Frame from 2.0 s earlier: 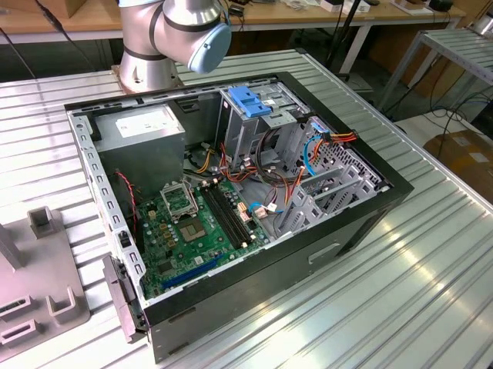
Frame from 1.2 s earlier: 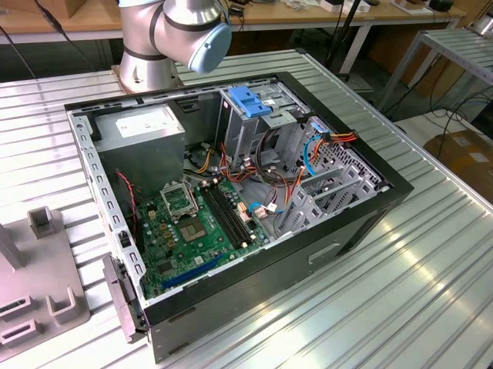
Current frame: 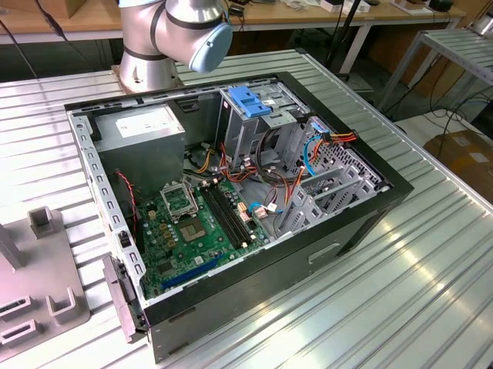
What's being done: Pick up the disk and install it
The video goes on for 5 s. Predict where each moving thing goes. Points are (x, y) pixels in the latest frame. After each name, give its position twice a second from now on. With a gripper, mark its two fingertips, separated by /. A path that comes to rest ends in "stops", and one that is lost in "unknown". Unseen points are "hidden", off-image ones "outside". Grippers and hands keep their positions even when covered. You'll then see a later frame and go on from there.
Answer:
hard disk in blue caddy: hidden hidden hidden hidden hidden (8, 88) (10, 83) (15, 76) (20, 71) (24, 69) (30, 67)

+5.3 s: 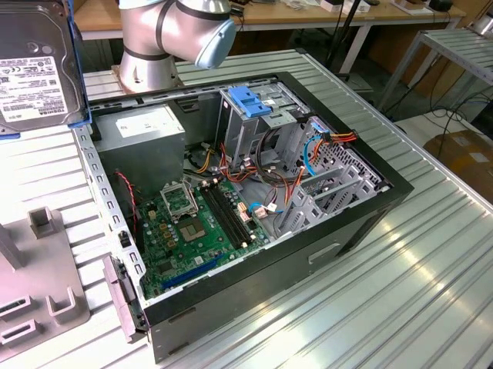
hard disk in blue caddy: (33, 66) (41, 64) (51, 63) (63, 62) (75, 61) (85, 61) (96, 61) (109, 60) (120, 60) (129, 60) (137, 62)
gripper: outside outside outside/(3, 52) (20, 36)/(24, 50) (34, 35)/(39, 49) (49, 34)/(54, 48) (62, 33)/(68, 47) (76, 33)/(82, 46) (89, 32)/(96, 45) (99, 32)/(106, 46) (109, 35)/(116, 48)

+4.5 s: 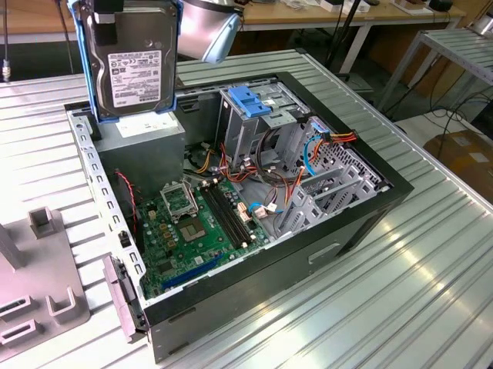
hard disk in blue caddy: (129, 60) (137, 62) (145, 64) (154, 66) (163, 69) (171, 71) (179, 73) (187, 75) (191, 76) stops
gripper: (99, 32)/(106, 46) (109, 35)/(116, 48) (117, 37)/(125, 50) (124, 39)/(132, 52) (133, 42)/(141, 55) (142, 45)/(150, 59) (152, 48)/(161, 61) (159, 50)/(169, 64) (165, 51)/(174, 65) stops

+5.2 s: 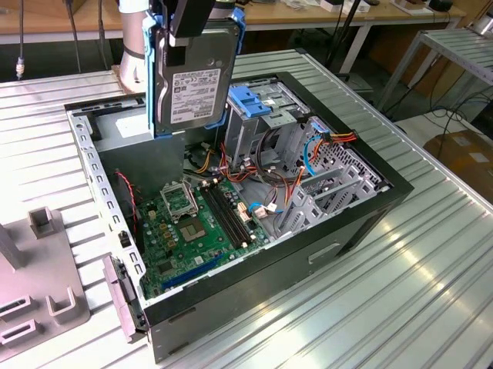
hard disk in blue caddy: (193, 77) (195, 79) (199, 84) (204, 89) (214, 90) (224, 90) (236, 89) (246, 88) (255, 88) (264, 88) (273, 88)
gripper: (166, 52)/(175, 65) (167, 54)/(177, 68) (170, 58)/(180, 72) (176, 63)/(186, 78) (183, 65)/(194, 80) (198, 65)/(209, 79) (210, 64)/(221, 78) (225, 63)/(236, 77) (236, 63)/(248, 76) (246, 63)/(257, 76) (253, 65)/(265, 78)

